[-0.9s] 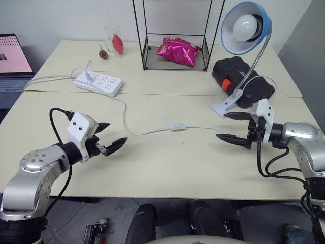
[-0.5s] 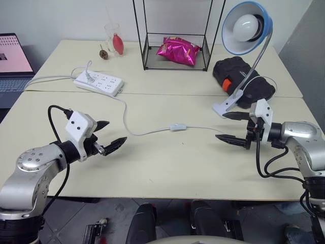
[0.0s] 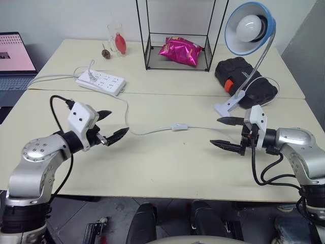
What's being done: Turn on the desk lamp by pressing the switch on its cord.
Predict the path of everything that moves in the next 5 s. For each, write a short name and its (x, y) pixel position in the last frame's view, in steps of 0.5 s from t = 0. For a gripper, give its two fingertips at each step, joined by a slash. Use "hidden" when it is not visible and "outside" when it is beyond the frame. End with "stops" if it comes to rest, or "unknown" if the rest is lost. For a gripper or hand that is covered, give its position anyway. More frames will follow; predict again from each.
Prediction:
white inline cord switch: (180, 127) (179, 127) (179, 127) (179, 129) (181, 121) (182, 110) (181, 109) stops
left gripper: (112, 112)/(129, 128) (151, 117)/(163, 130) (171, 121)/(179, 133) (175, 127)/(179, 134) (176, 120)/(179, 127) (178, 110)/(181, 117) (176, 110)/(180, 117) stops
right gripper: (216, 120)/(210, 141) (217, 123)/(206, 143) (218, 124)/(206, 144) (219, 125)/(206, 144) (201, 124)/(193, 131) (181, 124)/(179, 117) (186, 116)/(181, 105) (185, 115)/(178, 103) (182, 114)/(178, 107) (180, 112)/(176, 105) (181, 111)/(178, 103)

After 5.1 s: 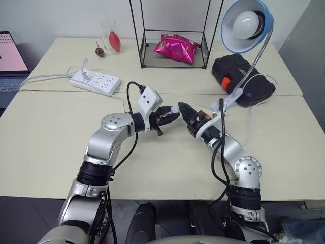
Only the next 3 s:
white inline cord switch: (180, 107) (181, 107) (181, 107) (181, 111) (177, 127) stops
left gripper: (176, 108)/(180, 114) (176, 108)/(180, 114) (176, 108)/(180, 114) (176, 112)/(180, 118) (172, 126)/(176, 134) (163, 123)/(172, 136) (148, 112)/(160, 131)
right gripper: (181, 111)/(178, 103) (181, 111)/(178, 105) (180, 114)/(177, 108) (187, 123)/(183, 123) (213, 117)/(203, 139) (216, 116)/(209, 141) (222, 112)/(215, 136)

